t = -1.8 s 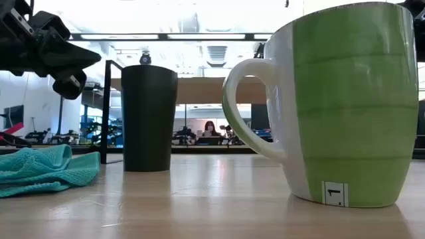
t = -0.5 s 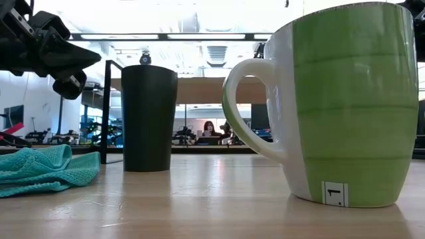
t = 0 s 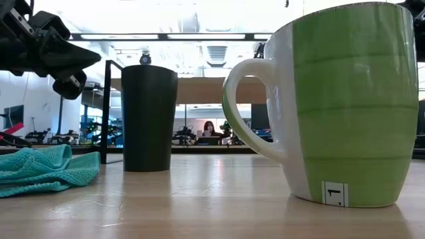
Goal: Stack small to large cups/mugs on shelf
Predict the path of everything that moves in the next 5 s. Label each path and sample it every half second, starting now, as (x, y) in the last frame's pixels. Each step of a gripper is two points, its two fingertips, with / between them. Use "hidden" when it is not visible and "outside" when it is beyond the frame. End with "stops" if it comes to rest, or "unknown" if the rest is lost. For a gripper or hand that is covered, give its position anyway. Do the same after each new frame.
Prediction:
robot's left gripper: (96, 63)/(96, 63) (96, 63)/(96, 63) (96, 63)/(96, 63) (101, 69)/(101, 69) (108, 14)/(108, 14) outside outside (160, 19)/(160, 19) (158, 30)/(156, 24) (155, 47)/(152, 39) (151, 69)/(147, 62)
robot's right gripper: (350, 45)/(350, 45) (351, 45)/(351, 45) (350, 44)/(350, 44) (348, 46)/(348, 46) (346, 45)/(346, 45) (347, 34)/(347, 34) stops

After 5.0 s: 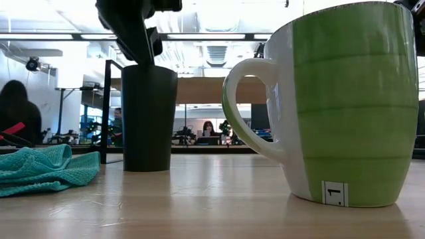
black tumbler cup: (149, 118) (149, 118) (157, 82) (167, 34) (162, 34) (158, 46) (158, 48) stops
robot's left gripper: (151, 69)/(147, 62) (154, 79)/(151, 72) (164, 49)/(164, 49) outside (159, 8)/(159, 8) (157, 17)/(157, 17) (161, 25)/(161, 25) (161, 29)/(161, 28) (167, 18)/(166, 14) outside outside

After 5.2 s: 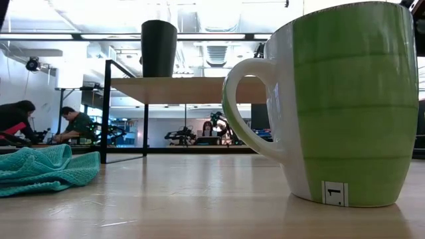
robot's right gripper: (344, 37)/(344, 37) (360, 12)/(360, 12) outside outside outside outside outside outside stops

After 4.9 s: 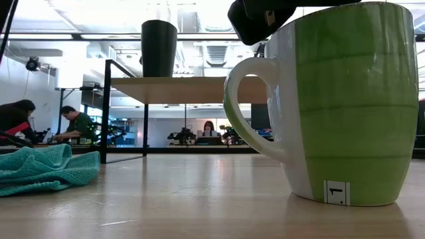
green and white mug: (335, 104) (334, 105) (327, 107) (324, 107) (318, 83) (307, 58) (272, 44) (238, 30) (221, 38) (221, 50) (222, 54)
robot's left gripper: outside (339, 28)/(347, 5) (341, 37)/(346, 27) (346, 39)/(346, 37) (334, 10)/(335, 9) outside outside outside (230, 11)/(231, 11) (229, 33)/(229, 33) (234, 32)/(234, 31)

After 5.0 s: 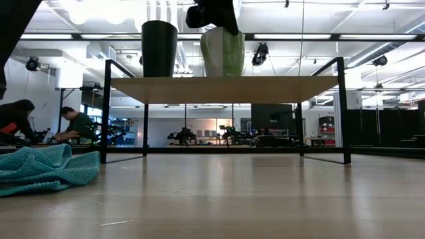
robot's left gripper: (234, 32)/(234, 31) (233, 33)/(233, 33) (231, 35)/(234, 31) outside outside outside outside stops
robot's right gripper: outside outside outside outside outside outside outside outside outside outside (388, 13)/(388, 13)

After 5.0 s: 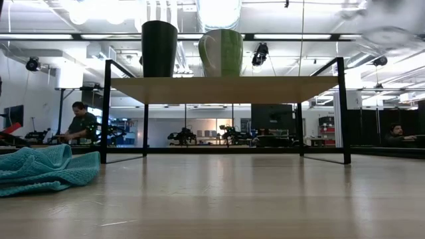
clear glass mug: (388, 20) (319, 15) (302, 26) (296, 45) (293, 53) (290, 56) (291, 57) (292, 57) (289, 58) stops
robot's right gripper: (388, 13)/(388, 13) (327, 13)/(327, 13) (308, 25)/(308, 25) (301, 44)/(301, 44) (298, 57)/(298, 57) (295, 59)/(295, 59) (291, 58)/(292, 58) (287, 58)/(287, 59) (283, 63)/(284, 63) (281, 60)/(282, 61) (282, 36)/(282, 38)

